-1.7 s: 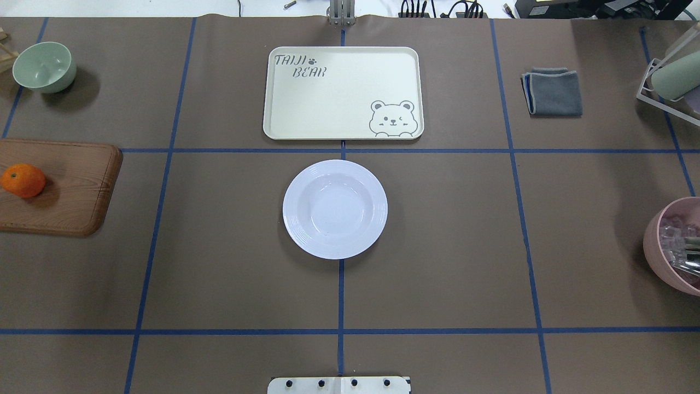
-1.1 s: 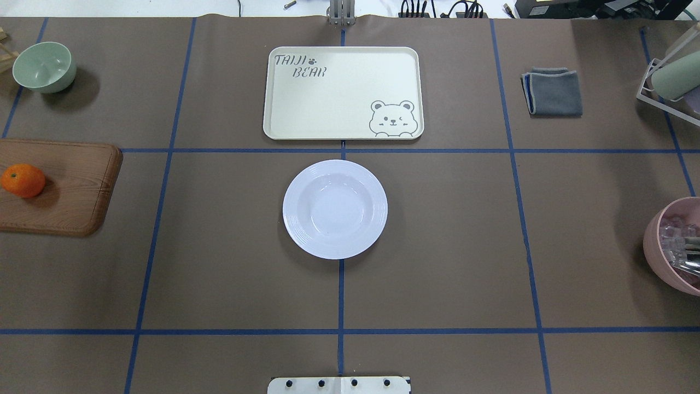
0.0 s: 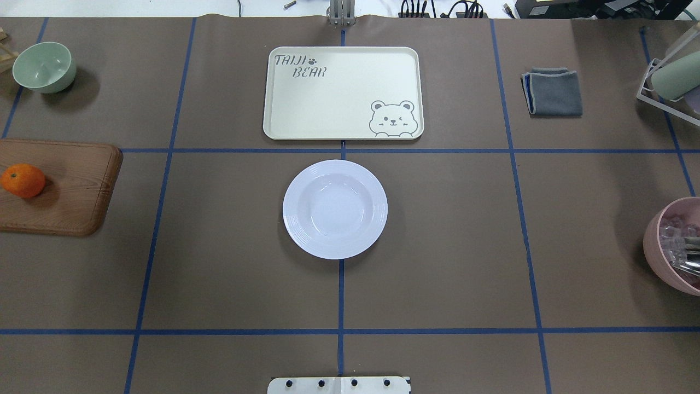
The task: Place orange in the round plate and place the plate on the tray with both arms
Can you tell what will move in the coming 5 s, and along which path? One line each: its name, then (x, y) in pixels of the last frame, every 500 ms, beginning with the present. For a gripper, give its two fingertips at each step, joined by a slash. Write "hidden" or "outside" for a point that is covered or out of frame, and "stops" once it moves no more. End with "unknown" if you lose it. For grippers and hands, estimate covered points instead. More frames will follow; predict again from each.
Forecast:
orange: (23, 181) (23, 181) (23, 181) (23, 181) (23, 181) (34, 174) (93, 138) (233, 173) (326, 199) (331, 206) (332, 209)
robot's left gripper: outside outside/(23, 149) outside/(35, 162) outside/(37, 172) (1, 176)/(41, 179) (24, 177)/(54, 179) (110, 132)/(143, 131) (253, 179)/(287, 172) (311, 204)/(342, 196) (316, 211)/(347, 203) (305, 204)/(345, 193)
robot's right gripper: outside outside outside outside outside outside outside outside outside outside (670, 123)/outside

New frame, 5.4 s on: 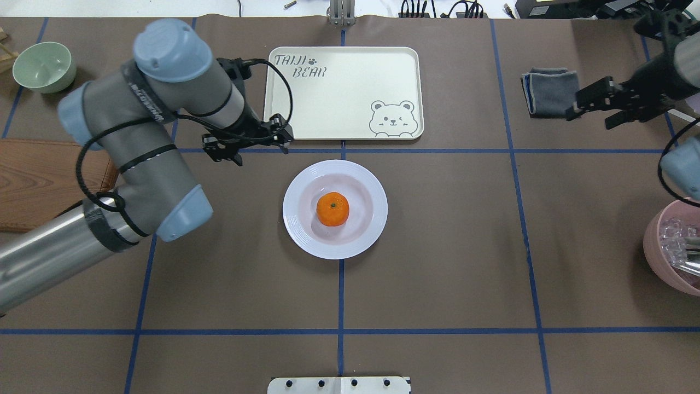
orange: (332, 209) (332, 209) (332, 209) (332, 209) (332, 209) (332, 209) (328, 207) (317, 195) (309, 155) (321, 105) (324, 79)
white round plate: (335, 209) (335, 209) (335, 209) (335, 209) (335, 209) (335, 209) (330, 207) (321, 196) (321, 160) (334, 110) (335, 83)
robot's left gripper: (247, 163)/(288, 152) (162, 124)/(204, 113) (141, 117)/(184, 105) (138, 117)/(181, 105) (138, 118)/(180, 106) (137, 119)/(179, 107) (136, 120)/(178, 108) (132, 122)/(174, 110) (109, 114)/(152, 101) (80, 110)/(126, 99) (73, 110)/(119, 99)
robot's right gripper: (565, 122)/(602, 129) (447, 142)/(478, 157) (395, 165)/(422, 183) (369, 189)/(395, 206) (362, 194)/(389, 211) (353, 200)/(380, 217) (345, 201)/(372, 219) (339, 201)/(350, 210) (346, 175)/(348, 177) (363, 119)/(365, 122) (356, 99)/(358, 102)

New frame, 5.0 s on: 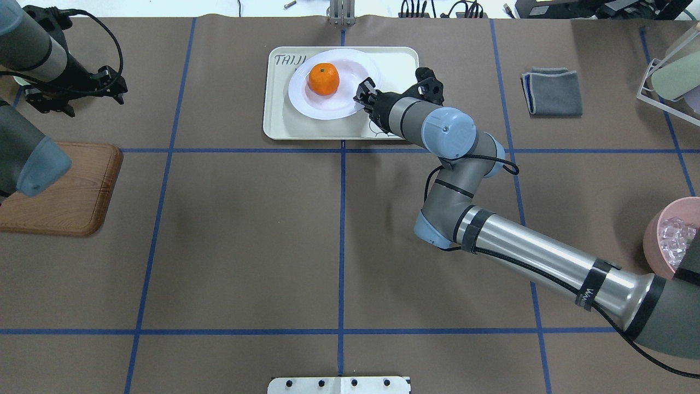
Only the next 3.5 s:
robot's left gripper: (73, 110)/(119, 99) (71, 110)/(117, 99) (65, 106)/(111, 94) outside/(35, 96) outside outside outside outside
robot's right gripper: (356, 99)/(358, 102) (368, 97)/(378, 107) (449, 85)/(484, 101) (593, 117)/(639, 114) outside outside outside outside

